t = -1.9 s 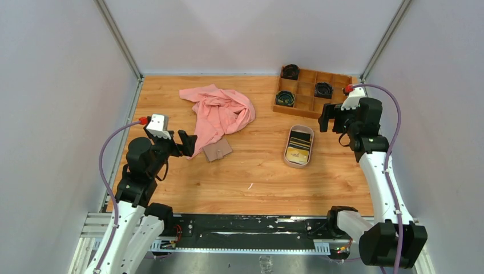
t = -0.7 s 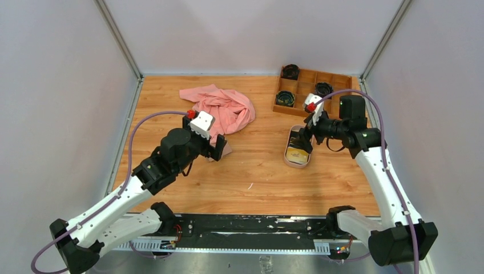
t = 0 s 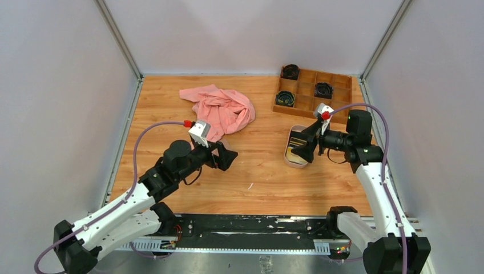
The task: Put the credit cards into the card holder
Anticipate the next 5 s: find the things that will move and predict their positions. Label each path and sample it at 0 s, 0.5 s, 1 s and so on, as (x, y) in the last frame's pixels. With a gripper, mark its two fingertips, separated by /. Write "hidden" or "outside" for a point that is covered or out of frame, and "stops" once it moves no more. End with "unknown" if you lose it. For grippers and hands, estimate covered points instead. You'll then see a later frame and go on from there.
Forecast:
brown card holder with blue sleeves: (218, 150) hidden hidden hidden hidden hidden (234, 154) (252, 169) (253, 173) stops
robot's left gripper: (219, 144)/(237, 152) (216, 152)/(236, 155) (214, 148)/(227, 149) (213, 151)/(224, 150) (217, 150)/(224, 149) (217, 152)/(221, 151) (227, 152)/(230, 152) (251, 161)/(253, 162) (251, 162)/(253, 163) (248, 168)/(249, 169) (246, 173)/(247, 173)
robot's right gripper: (292, 149)/(301, 132) (287, 153)/(296, 139) (286, 156)/(295, 141) (285, 156)/(294, 142) (285, 156)/(294, 142) (285, 157)/(294, 142) (279, 158)/(286, 146) (265, 162)/(272, 158) (262, 166)/(268, 159) (256, 181)/(259, 167) (259, 168)/(260, 167)

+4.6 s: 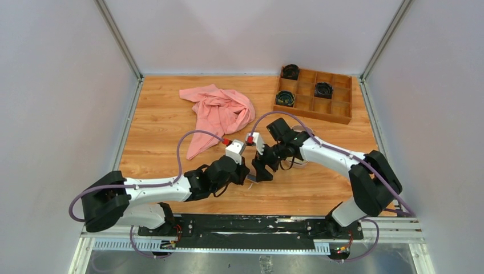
robot's left gripper: (248, 169)/(249, 169) (246, 174)/(247, 174) (246, 180)/(250, 181) (229, 166)/(245, 178) (221, 158)/(238, 173) (232, 157)/(243, 172) (246, 166)/(247, 168) (246, 168)/(246, 168) (242, 171)/(242, 172) stops
robot's right gripper: (256, 180)/(260, 166) (259, 167)/(259, 167) (260, 164)/(260, 164) (262, 165)/(262, 165) (264, 164)/(264, 164) (265, 166)/(265, 166) (266, 168)/(266, 168) (270, 170)/(269, 158) (272, 172)/(270, 160) (267, 174)/(266, 169) (265, 171)/(265, 166)

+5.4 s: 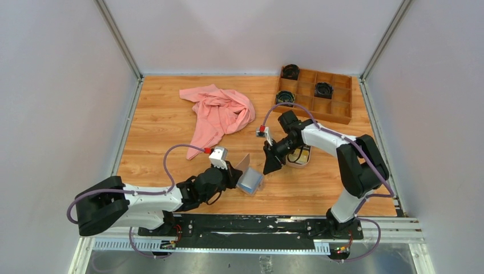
brown card holder with blue sleeves: (249, 176) (250, 177) (250, 179) (252, 182) (253, 182) (254, 182) (254, 182) (256, 183) stops
robot's left gripper: (242, 171)/(242, 171) (243, 172)/(243, 172) (242, 173)/(242, 173) (243, 175)/(243, 175) (244, 176)/(244, 176) (245, 176)/(245, 176) (246, 177)/(246, 177) (246, 177)/(246, 177) (246, 177)/(246, 177) (247, 179)/(248, 179) (242, 179)/(249, 181)
robot's right gripper: (264, 173)/(264, 171) (260, 180)/(260, 179) (262, 187)/(262, 186) (261, 190)/(258, 181) (255, 191)/(251, 181) (258, 198)/(252, 187) (258, 192)/(254, 183) (258, 188)/(254, 178) (261, 187)/(257, 177) (259, 177)/(258, 175) (257, 176)/(257, 176)

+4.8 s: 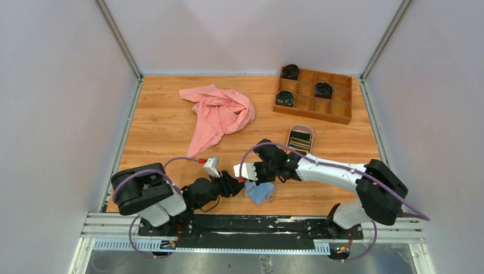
brown card holder with blue sleeves: (256, 186) (256, 186) (257, 187) (254, 183) (250, 178) (250, 181) (252, 182) (251, 183) (250, 185) (239, 187) (232, 188)
robot's left gripper: (241, 181)/(246, 182) (243, 178)/(251, 182) (251, 182)/(252, 183) (246, 177)/(246, 177) (242, 176)/(242, 176) (244, 179)/(244, 179) (244, 181)/(244, 181) (242, 182)/(242, 182) (243, 182)/(243, 182) (232, 185)/(232, 185) (224, 188)/(224, 188)
robot's right gripper: (257, 176)/(257, 176) (257, 176)/(257, 176) (256, 177)/(256, 176) (265, 177)/(263, 166) (259, 184)/(259, 181) (262, 185)/(261, 182) (265, 186)/(263, 183) (272, 176)/(270, 168) (273, 179)/(271, 172) (279, 172)/(277, 165) (283, 169)/(282, 161)

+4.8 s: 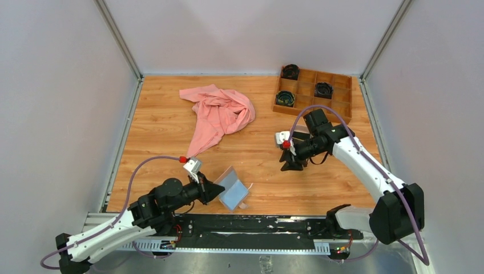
brown card holder with blue sleeves: (231, 188) (234, 187) (238, 186) (240, 185) (240, 185) (240, 185) (240, 185) (240, 185) (240, 185) (242, 184) (244, 182)
robot's left gripper: (224, 187)/(224, 187) (227, 190)/(227, 190) (230, 187)/(230, 187) (233, 182)/(233, 182) (234, 182)/(234, 182) (234, 182)/(234, 182) (234, 182)/(234, 182) (234, 182)/(234, 182) (234, 182)/(234, 182) (234, 183)/(234, 183) (239, 179)/(239, 179)
robot's right gripper: (281, 170)/(280, 162) (295, 158)/(296, 151) (298, 149)/(299, 140) (299, 151)/(301, 142) (296, 157)/(299, 144) (297, 154)/(299, 148) (299, 151)/(300, 147) (299, 149)/(300, 147) (302, 148)/(302, 148) (302, 147)/(302, 147) (295, 154)/(295, 154)

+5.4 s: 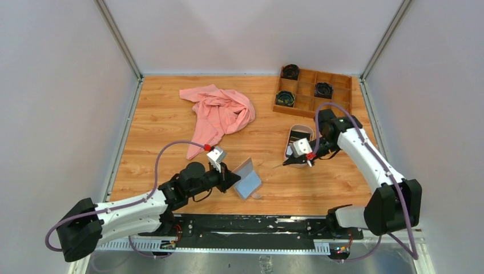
brown card holder with blue sleeves: (247, 179) (253, 182) (256, 184) (256, 183) (256, 182) (256, 184) (256, 186) stops
yellow credit card: (278, 166) (263, 179) (257, 177) (257, 180) (257, 181) (256, 183) (255, 185) stops
robot's left gripper: (240, 176)/(240, 176) (247, 177)/(247, 178) (251, 179)/(251, 179) stops
robot's right gripper: (283, 165)/(283, 165) (267, 177)/(267, 177) (261, 176)/(261, 176) (262, 178)/(262, 178) (262, 179)/(262, 179) (261, 181)/(261, 181) (261, 184)/(260, 183) (258, 187)/(257, 187) stops

